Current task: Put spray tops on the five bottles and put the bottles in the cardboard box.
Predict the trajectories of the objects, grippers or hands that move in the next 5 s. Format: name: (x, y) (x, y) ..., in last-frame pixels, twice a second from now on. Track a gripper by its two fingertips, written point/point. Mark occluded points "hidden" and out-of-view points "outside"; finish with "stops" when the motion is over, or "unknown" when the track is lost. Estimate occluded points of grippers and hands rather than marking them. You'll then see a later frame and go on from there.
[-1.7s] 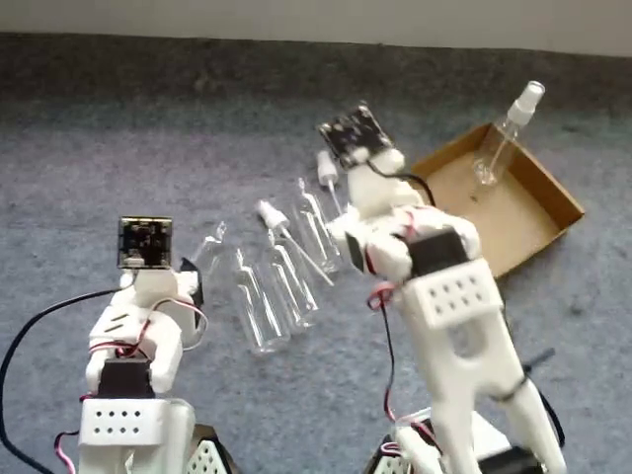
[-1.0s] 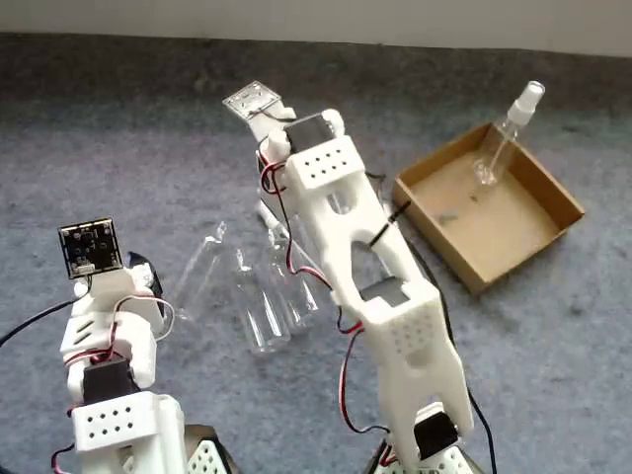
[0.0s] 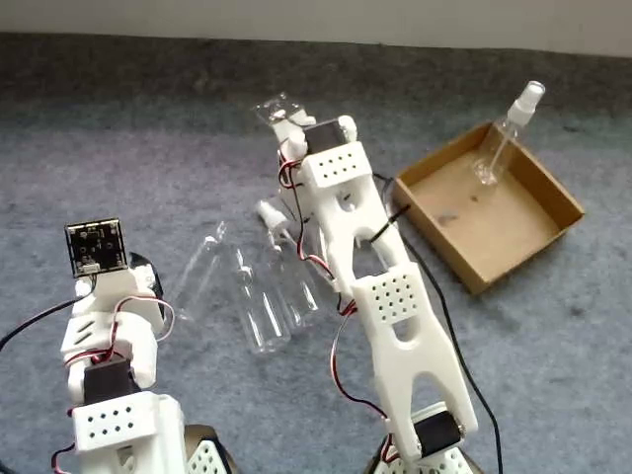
clear plastic bottle: (318, 229) (320, 230) (322, 229) (322, 204) (321, 145) (330, 92) (383, 125) (401, 189) (396, 227) (391, 255) (388, 265)
left gripper: (120, 255)/(131, 252) (120, 255)/(132, 252) (121, 256)/(133, 254) (123, 257)/(135, 255) (124, 257)/(136, 255) (124, 257)/(137, 255) (124, 257)/(137, 255) (140, 258)/(153, 257) (154, 260)/(167, 260) (158, 263)/(171, 262) (176, 248)/(191, 249)
right gripper: (306, 235)/(347, 221) (308, 235)/(341, 224) (309, 230)/(338, 221) (306, 200)/(339, 191) (302, 143)/(343, 132) (303, 86)/(357, 75) (339, 117)/(413, 105) (359, 190)/(428, 177) (361, 228)/(421, 217) (363, 250)/(417, 241) (362, 257)/(413, 249)

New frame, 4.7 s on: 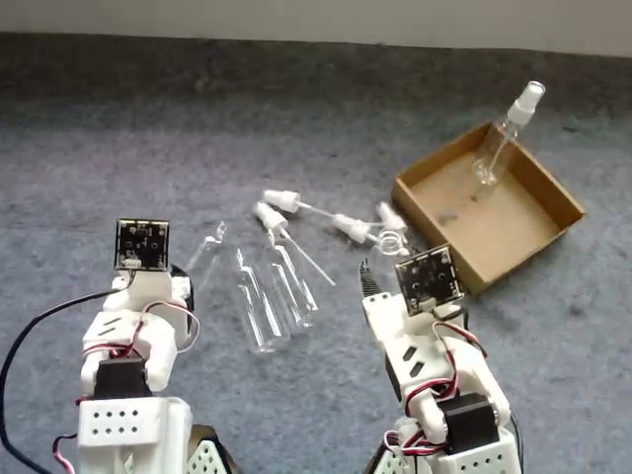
clear plastic bottle: (389, 266) (388, 265) (386, 264) (385, 263) (385, 263) (385, 263) (385, 263) (385, 263) (382, 263) (368, 266) (360, 267)
white spray top with tube: (312, 208) (312, 208) (312, 208) (312, 208) (312, 208) (312, 208) (312, 208) (309, 204) (292, 198) (283, 164) (291, 146)
white spray top with tube: (378, 241) (378, 241) (378, 241) (378, 241) (378, 241) (378, 241) (378, 241) (375, 248) (364, 273) (364, 278) (363, 279)
left gripper: (160, 264)/(173, 264) (187, 237)/(202, 239) (213, 211)/(232, 215) (240, 185)/(262, 191) (253, 197)/(281, 192) (265, 209)/(300, 193) (266, 216)/(301, 196) (262, 206)/(287, 186) (262, 177)/(280, 165) (251, 132)/(270, 122) (261, 105)/(289, 101)
right gripper: (363, 259)/(415, 251) (361, 256)/(412, 249) (359, 253)/(410, 246) (357, 251)/(408, 244) (357, 251)/(408, 244) (357, 251)/(408, 244) (357, 251)/(408, 244) (357, 251)/(408, 244) (354, 252)/(404, 244) (337, 258)/(387, 246) (329, 258)/(377, 244)

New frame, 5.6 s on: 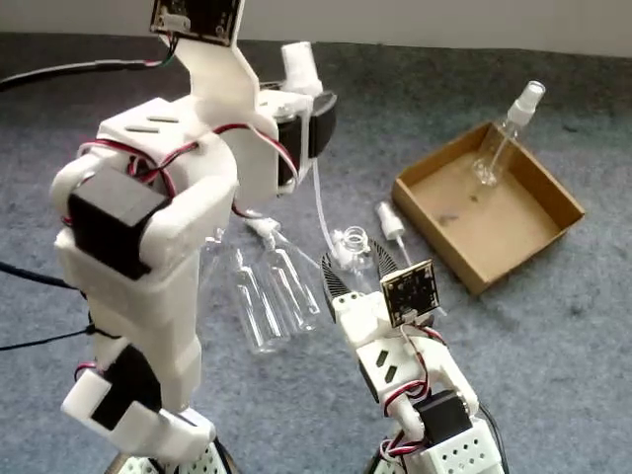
white spray top with tube: (315, 136) (326, 137) (336, 138) (344, 145) (344, 135) (341, 129) (337, 137) (345, 158) (359, 207) (358, 231) (354, 241)
left gripper: (288, 87)/(333, 93) (300, 88)/(345, 96) (311, 89)/(357, 99) (329, 96)/(371, 112) (334, 87)/(375, 105) (328, 82)/(371, 101) (324, 90)/(366, 109) (333, 112)/(373, 132) (349, 173)/(384, 191) (347, 204)/(379, 224) (341, 219)/(371, 238)

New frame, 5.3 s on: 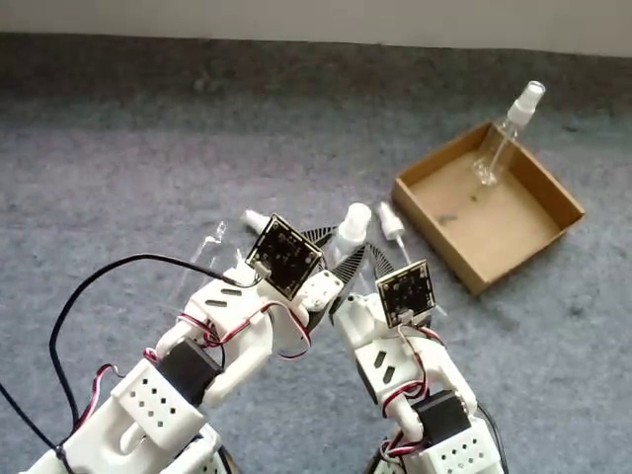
clear plastic bottle: (353, 267) (351, 267) (357, 266) (362, 263) (362, 263) (363, 245) (354, 247) (344, 249) (337, 259) (386, 251) (431, 224)
white spray top with tube: (351, 245) (349, 245) (354, 244) (361, 240) (361, 238) (367, 226) (361, 236) (354, 247) (344, 253) (393, 238) (436, 205)
left gripper: (337, 226)/(366, 245) (333, 225)/(362, 244) (317, 236)/(355, 262) (314, 235)/(337, 250) (286, 256)/(304, 262) (323, 295)/(332, 304) (315, 282)/(326, 291) (306, 268)/(320, 278) (292, 248)/(302, 256) (278, 250)/(292, 254) (247, 239)/(263, 242)
right gripper: (323, 254)/(368, 242) (321, 255)/(364, 239) (325, 253)/(371, 241) (331, 250)/(379, 238) (330, 249)/(379, 237) (332, 226)/(387, 218) (322, 227)/(371, 214) (311, 228)/(355, 209) (303, 246)/(340, 226) (358, 231)/(415, 225) (405, 206)/(458, 205)

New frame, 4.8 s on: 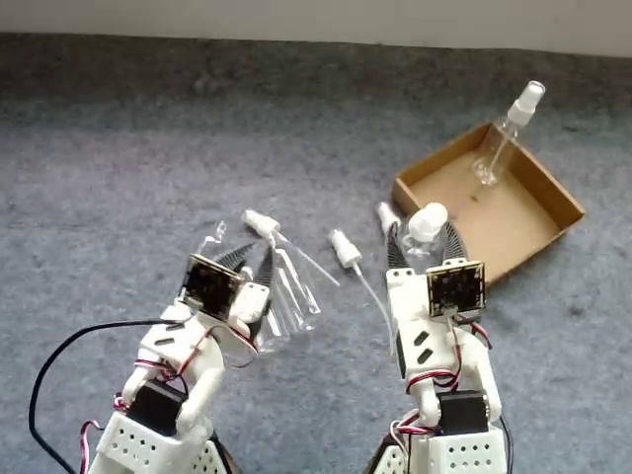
clear plastic bottle: (420, 248) (447, 188) (450, 168) (468, 161) (471, 161) (472, 163) (472, 165) (469, 163) (456, 158) (454, 159) (454, 175)
white spray top with tube: (425, 232) (454, 165) (456, 147) (476, 141) (481, 142) (481, 144) (481, 146) (478, 144) (465, 138) (463, 138) (465, 152)
clear bottle with spray top: (508, 135) (508, 135) (508, 135) (508, 135) (512, 133) (516, 130) (519, 129) (514, 134) (509, 137) stops
left gripper: (254, 243)/(271, 245) (238, 234)/(252, 238) stops
right gripper: (394, 222)/(448, 221) (423, 182)/(472, 180) (428, 158)/(475, 158) (447, 146)/(491, 150) (451, 144)/(495, 148) (451, 143)/(496, 147) (451, 142)/(496, 147) (449, 144)/(495, 148) (436, 143)/(482, 145) (433, 145)/(483, 147) (433, 154)/(484, 157)

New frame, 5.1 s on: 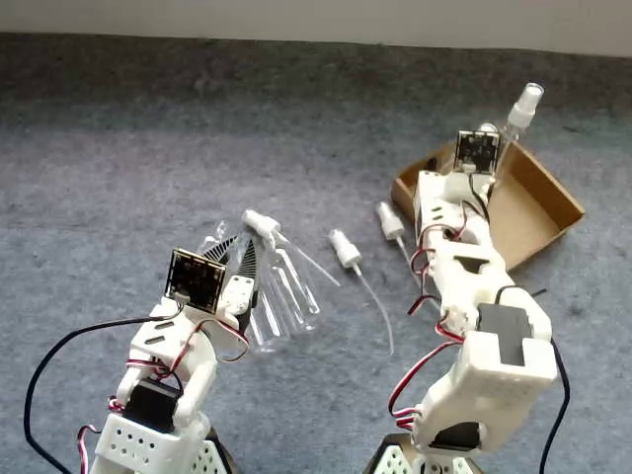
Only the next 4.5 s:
left gripper: (238, 234)/(252, 238) (238, 234)/(252, 238) (224, 241)/(238, 245) (172, 264)/(187, 265) (132, 293)/(148, 294) (126, 315)/(142, 316) (135, 318)/(151, 319) stops
right gripper: (433, 157)/(484, 160) (443, 156)/(492, 160) (450, 176)/(491, 179) (457, 206)/(479, 208) (432, 238)/(443, 237) (372, 260)/(384, 255) (317, 254)/(338, 243) (285, 258)/(318, 240) (278, 273)/(314, 253) (270, 287)/(306, 266)

